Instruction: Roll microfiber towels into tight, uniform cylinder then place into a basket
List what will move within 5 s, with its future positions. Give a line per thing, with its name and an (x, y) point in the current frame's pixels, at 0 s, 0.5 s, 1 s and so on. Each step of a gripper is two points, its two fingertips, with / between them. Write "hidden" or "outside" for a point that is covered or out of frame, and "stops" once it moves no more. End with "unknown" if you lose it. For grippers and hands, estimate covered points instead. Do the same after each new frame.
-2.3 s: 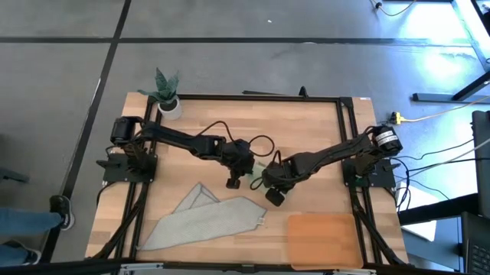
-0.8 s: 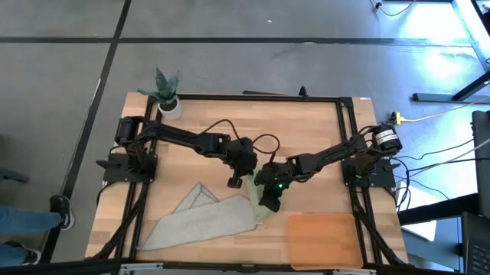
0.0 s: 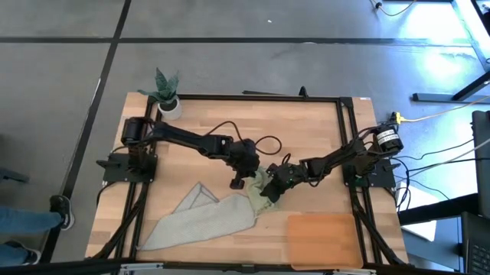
green microfiber towel: (262, 192) (265, 192) (266, 194) (268, 196) (270, 197) (270, 197) (269, 197) (269, 192) (274, 190) stops
robot's left gripper: (255, 177)/(255, 177) (267, 172)/(267, 172) (268, 177)/(268, 177) (267, 178)/(267, 178) (267, 179)/(267, 179) (266, 179)/(266, 179) (267, 176)/(267, 176) (266, 174)/(266, 174) (273, 172)/(273, 172) stops
robot's right gripper: (261, 194)/(261, 194) (262, 194)/(262, 194) (263, 197)/(263, 197) (266, 203)/(267, 203) (269, 208)/(270, 206) (264, 198)/(264, 195) (259, 210)/(259, 206) (267, 210)/(269, 207) (275, 209)/(278, 206) (280, 205)/(284, 201) (283, 208)/(285, 204)

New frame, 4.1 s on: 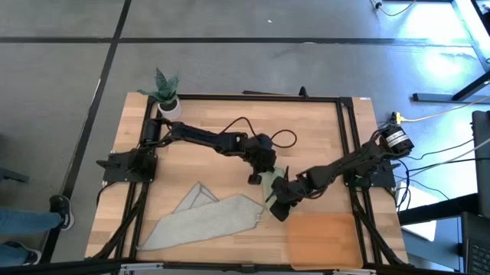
green microfiber towel: (275, 189) (276, 190) (277, 191) (277, 191) (276, 190) (274, 188) (270, 183) (267, 179) stops
robot's left gripper: (274, 172)/(274, 172) (274, 172)/(274, 172) (272, 172)/(272, 172) (274, 171)/(274, 171) (275, 166)/(275, 170) (264, 153)/(263, 157) (242, 157)/(242, 162) (228, 174)/(227, 179) stops
robot's right gripper: (275, 209)/(278, 205) (280, 205)/(284, 201) (284, 209)/(285, 205) (286, 212)/(287, 207) (287, 213)/(288, 208) (287, 212)/(288, 207) (283, 203)/(284, 198) (277, 189)/(275, 184) stops

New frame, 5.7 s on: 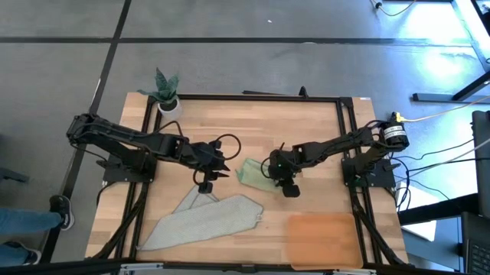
green microfiber towel: (265, 176) (265, 176) (265, 176) (265, 175) (265, 175) (264, 178) (262, 179) (257, 178) stops
robot's left gripper: (229, 171)/(228, 176) (240, 172)/(240, 177) (247, 174)/(246, 178) (251, 172)/(251, 176) (250, 152)/(250, 156) (248, 170)/(247, 174) (244, 178)/(243, 182) (244, 178)/(243, 182) (244, 178)/(243, 182) (243, 182)/(242, 186) (243, 177)/(243, 181)
robot's right gripper: (276, 186)/(275, 181) (275, 186)/(273, 181) (275, 186)/(273, 181) (275, 186)/(273, 181) (275, 186)/(274, 181) (275, 186)/(273, 181) (274, 185)/(272, 180) (266, 174)/(265, 168) (266, 171)/(266, 166) stops

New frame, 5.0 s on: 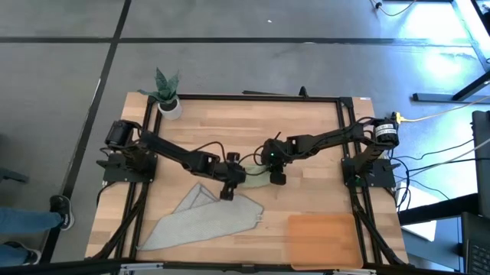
robot's left gripper: (243, 177)/(243, 181) (244, 177)/(243, 181) (246, 164)/(245, 168) (244, 176)/(243, 180) (244, 172)/(244, 176) (244, 172)/(244, 176) (245, 172)/(244, 176) (245, 171)/(244, 174) stops
robot's right gripper: (267, 169)/(267, 164) (267, 169)/(267, 164) (267, 170)/(267, 164) (267, 169)/(267, 164) (262, 176)/(261, 170) (253, 184)/(250, 179) (247, 174)/(245, 168) (251, 180)/(248, 174) (251, 181)/(248, 176) (248, 170)/(246, 165) (249, 168)/(247, 163)

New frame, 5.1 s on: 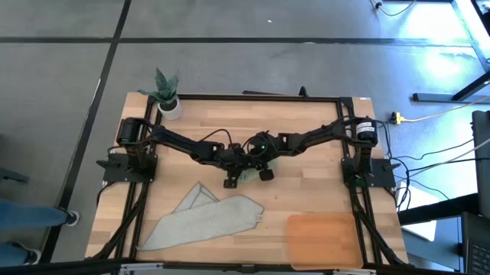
robot's left gripper: (244, 168)/(244, 172) (238, 161)/(238, 165) (240, 170)/(240, 174) (240, 157)/(240, 161) (239, 156)/(239, 160) (238, 156)/(238, 160) (239, 156)/(240, 160) (244, 155)/(245, 159) stops
robot's right gripper: (248, 168)/(246, 162) (246, 163)/(245, 157) (246, 162)/(245, 157) (246, 162)/(245, 157) (247, 162)/(246, 157) (257, 163)/(255, 158) (261, 168)/(259, 163) (267, 165)/(265, 160) (272, 163)/(271, 157) (272, 164)/(270, 158) (269, 169)/(264, 152)

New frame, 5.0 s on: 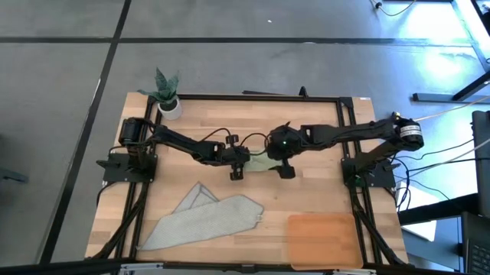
robot's left gripper: (245, 155)/(246, 159) (245, 155)/(246, 159) (245, 155)/(246, 159) (246, 155)/(246, 159) (246, 155)/(246, 159) (246, 155)/(246, 159) (246, 155)/(246, 159) (246, 153)/(246, 157) (248, 157)/(248, 161) (246, 155)/(246, 159) (234, 159)/(234, 164)
robot's right gripper: (269, 169)/(264, 152) (264, 171)/(259, 153) (263, 168)/(258, 151) (264, 173)/(259, 156) (264, 175)/(258, 159) (262, 175)/(259, 163) (261, 169)/(260, 167) (261, 169)/(260, 167) (261, 169)/(260, 167) (261, 167)/(261, 165) (269, 161)/(268, 159)

